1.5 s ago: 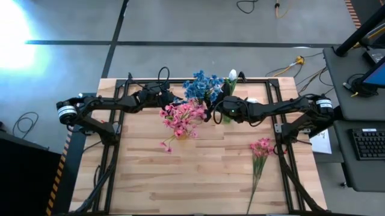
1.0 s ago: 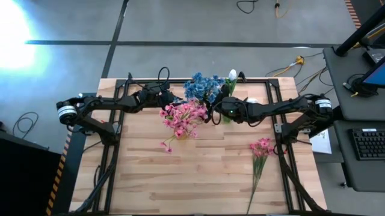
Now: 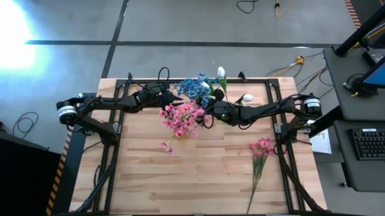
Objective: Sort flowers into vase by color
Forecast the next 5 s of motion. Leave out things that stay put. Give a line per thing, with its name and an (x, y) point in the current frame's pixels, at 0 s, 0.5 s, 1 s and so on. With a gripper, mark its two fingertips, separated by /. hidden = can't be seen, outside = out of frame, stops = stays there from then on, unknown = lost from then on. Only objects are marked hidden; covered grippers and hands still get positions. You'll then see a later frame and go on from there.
robot's left gripper: (183, 100)/(183, 103) (183, 100)/(183, 103) (182, 100)/(183, 103) (182, 100)/(183, 103) (182, 100)/(183, 103) (173, 94)/(174, 97) (166, 95)/(167, 98) (161, 99)/(162, 102) (161, 107)/(162, 110) (155, 107)/(156, 109) (154, 109)/(155, 111)
robot's right gripper: (197, 100)/(197, 100) (198, 99)/(199, 98) (198, 101)/(198, 101) (196, 107)/(200, 101) (198, 109)/(203, 101) (203, 111)/(209, 103) (208, 118)/(213, 110) (216, 134)/(221, 128) (232, 164)/(238, 162) (249, 176)/(258, 174) (250, 174)/(263, 171)

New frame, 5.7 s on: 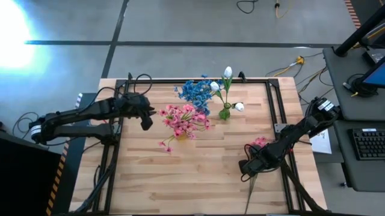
pink flower bunch: (257, 158) (252, 157) (246, 155) (237, 150) (225, 142) (215, 137) (210, 131) (205, 127) (194, 123) (183, 121) (179, 120)
robot's left gripper: (154, 110)/(156, 112) (155, 111)/(157, 113) (155, 111)/(157, 114) (155, 111)/(157, 114) (156, 111)/(157, 114) (158, 109)/(159, 111) (162, 108)/(163, 110) (167, 111)/(169, 114) stops
robot's right gripper: (250, 170)/(259, 169) (253, 169)/(255, 169) (251, 172)/(251, 172) (241, 164)/(241, 164) (223, 147)/(223, 147) (202, 138)/(202, 138) (196, 128)/(196, 127) (194, 123)/(194, 123) (187, 122)/(188, 121) (180, 123)/(181, 122) (179, 122)/(179, 122)

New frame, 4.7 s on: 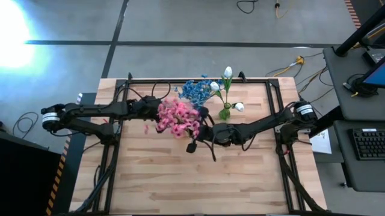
pink flower bunch: (179, 121) (178, 119) (179, 116) (178, 116) (177, 116) (176, 115) (175, 115) (175, 115) (175, 115) (173, 112) (173, 112)
robot's left gripper: (169, 114)/(170, 116) (169, 114)/(170, 117) (162, 114)/(163, 117) (157, 109)/(158, 111) stops

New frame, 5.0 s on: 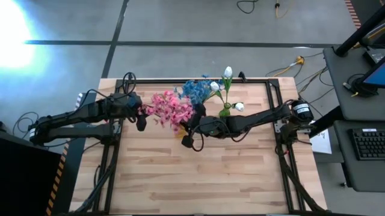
robot's left gripper: (154, 109)/(155, 111) (154, 109)/(155, 111) (154, 109)/(155, 111) (153, 109)/(154, 111) (153, 109)/(154, 111) (152, 109)/(153, 112) (146, 107)/(147, 109) (135, 110)/(136, 112) (128, 115)/(127, 118) (134, 119)/(134, 122) (137, 112)/(138, 114)
robot's right gripper: (177, 121)/(177, 120) (178, 121)/(178, 120) (178, 122)/(178, 122) (177, 127)/(180, 120) (177, 128)/(181, 119) (180, 129)/(184, 120) (184, 131)/(187, 121) (197, 137)/(200, 127) (218, 139)/(220, 128) (231, 134)/(232, 123) (238, 131)/(240, 122)

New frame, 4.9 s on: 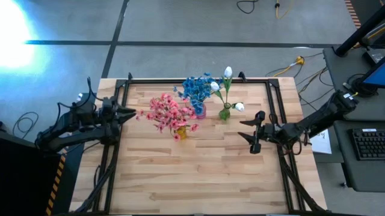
robot's right gripper: (238, 131)/(239, 122) (236, 128)/(239, 120) (236, 129)/(239, 120) (236, 129)/(239, 120) (236, 128)/(239, 120) (240, 128)/(242, 120) (244, 124)/(246, 116) (244, 115)/(248, 108) stops

